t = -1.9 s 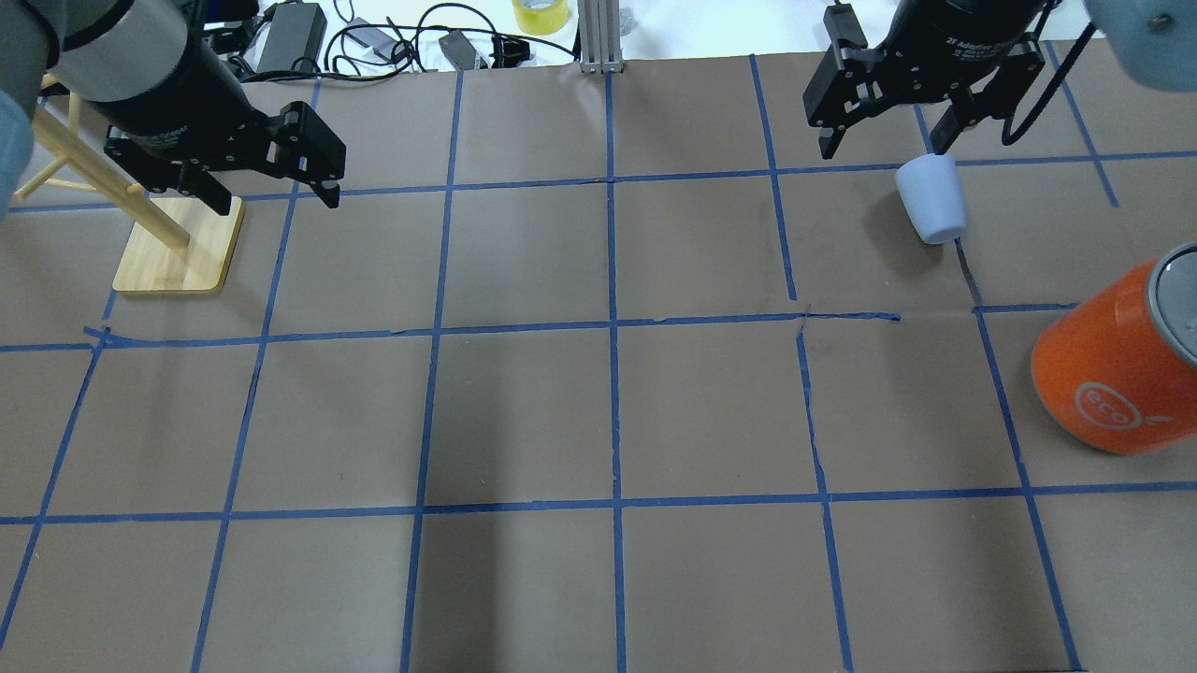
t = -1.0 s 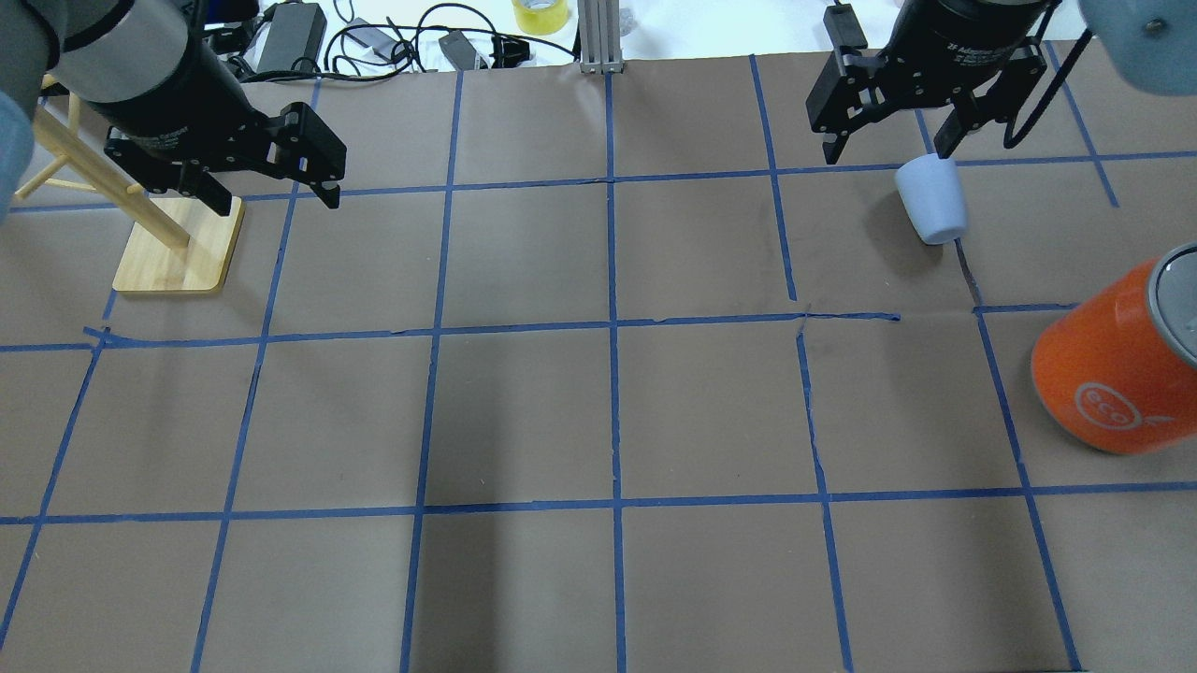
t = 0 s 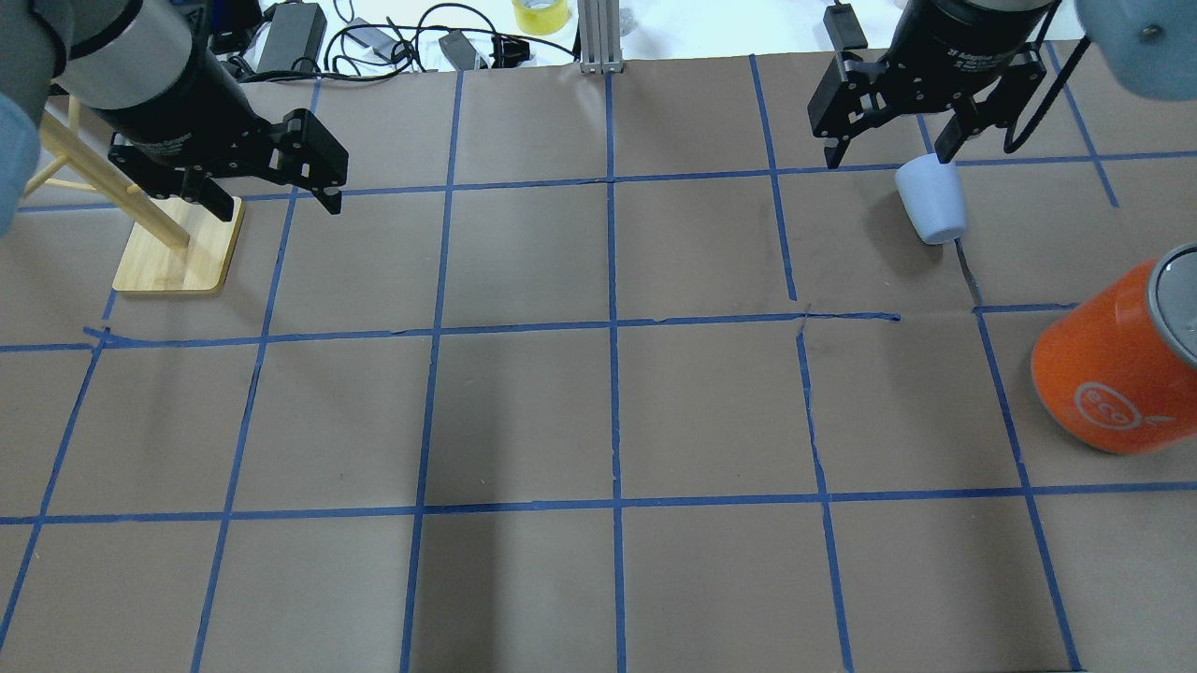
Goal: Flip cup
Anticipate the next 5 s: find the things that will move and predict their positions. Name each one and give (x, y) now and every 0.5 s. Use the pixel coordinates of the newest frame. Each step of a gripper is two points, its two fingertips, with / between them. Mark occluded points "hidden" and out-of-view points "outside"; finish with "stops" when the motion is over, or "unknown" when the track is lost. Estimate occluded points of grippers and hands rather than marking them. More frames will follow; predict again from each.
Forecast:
pale blue cup: (931, 198) (931, 198) (931, 198) (931, 198) (931, 198) (921, 181) (807, 172) (652, 215) (594, 249) (573, 276) (570, 289)
robot's right gripper: (836, 158)/(936, 154) (867, 153)/(955, 151) (897, 170)/(970, 168) (906, 191)/(973, 189) (903, 213)/(961, 210) (900, 202)/(951, 199) (792, 197)/(837, 181) (640, 248)/(669, 211) (591, 290)/(595, 244) (583, 308)/(579, 262) (586, 318)/(582, 269)

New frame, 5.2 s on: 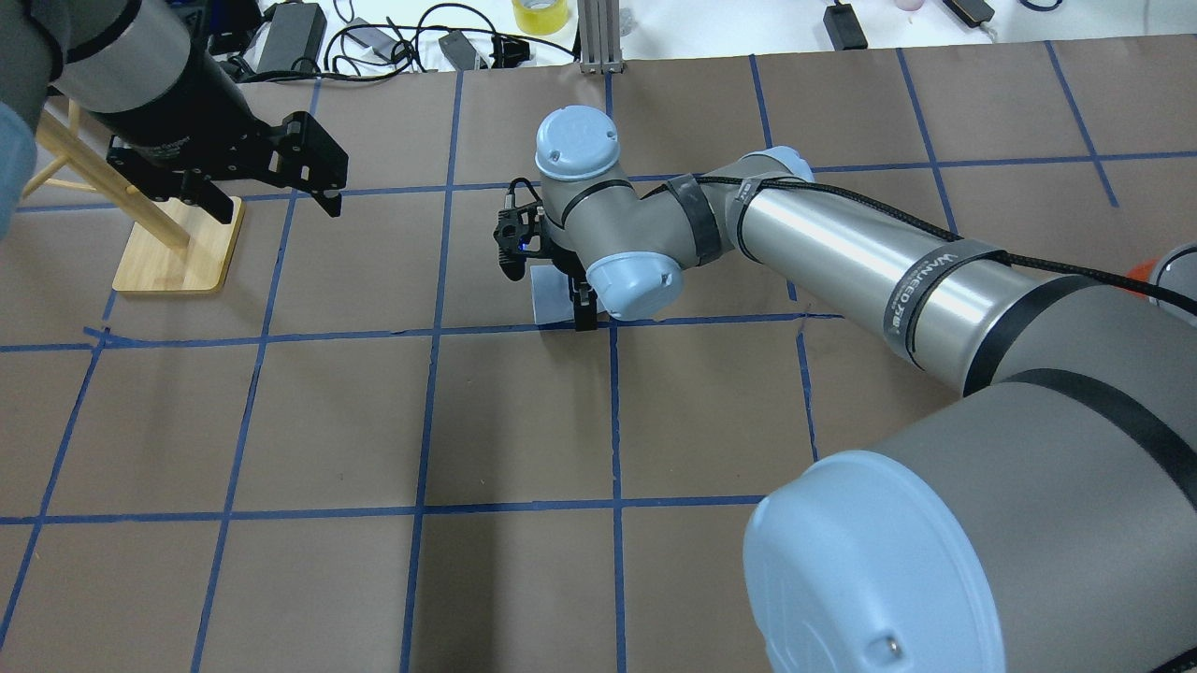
robot's left gripper: (235, 215)/(333, 207) (234, 215)/(333, 207) (243, 214)/(339, 204) (305, 218)/(390, 196) (394, 207)/(451, 170) (465, 253)/(503, 219) (495, 264)/(524, 229) (503, 272)/(530, 238) (525, 282)/(550, 249) (544, 287)/(565, 258) (564, 272)/(566, 268)
robot's right gripper: (586, 319)/(582, 263) (599, 293)/(598, 232) (696, 246)/(708, 178) (787, 222)/(830, 159) (802, 200)/(892, 172) (830, 184)/(933, 173) (831, 184)/(933, 173) (829, 186)/(931, 176) (829, 187)/(931, 176) (828, 187)/(929, 177) (819, 185)/(920, 178)

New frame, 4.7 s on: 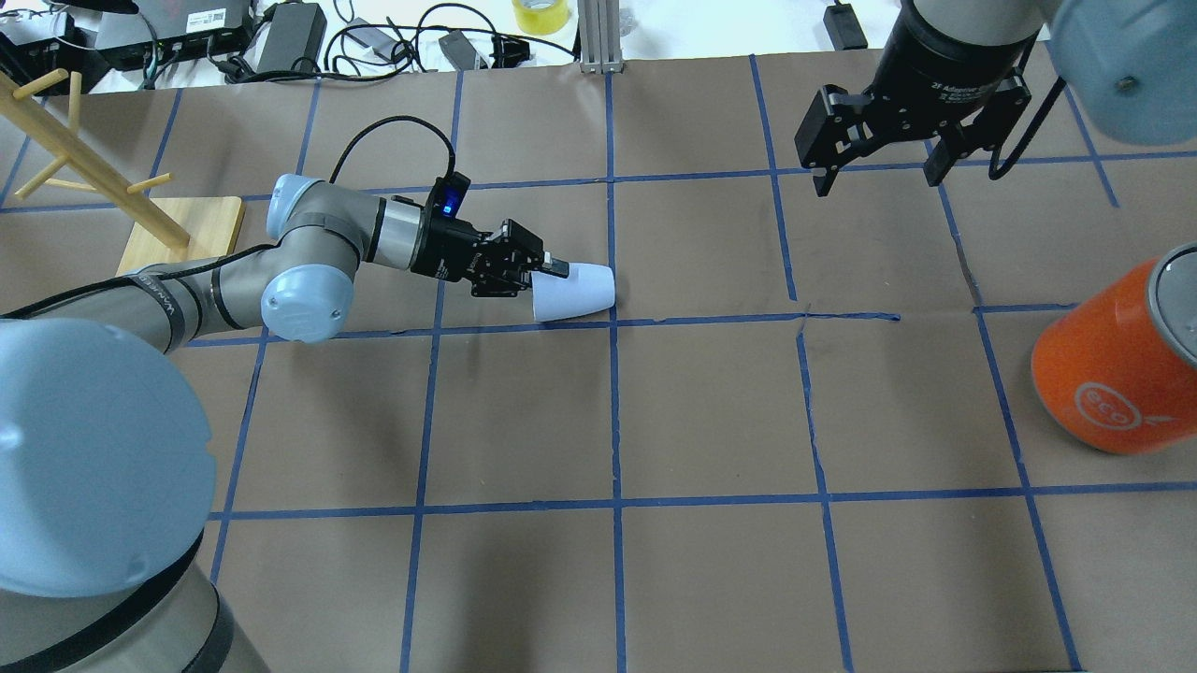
pale blue cup: (570, 292) (570, 283) (560, 263) (451, 222) (346, 196) (349, 206) stops
robot's left gripper: (552, 286)/(568, 265) (565, 266)/(566, 263) (550, 220)/(552, 217) (466, 206)/(469, 205) (367, 181)/(371, 180) (364, 190)/(368, 190) (366, 203)/(369, 203) (358, 208)/(385, 204) (332, 184)/(390, 178) (309, 173)/(387, 168) (292, 180)/(385, 178)

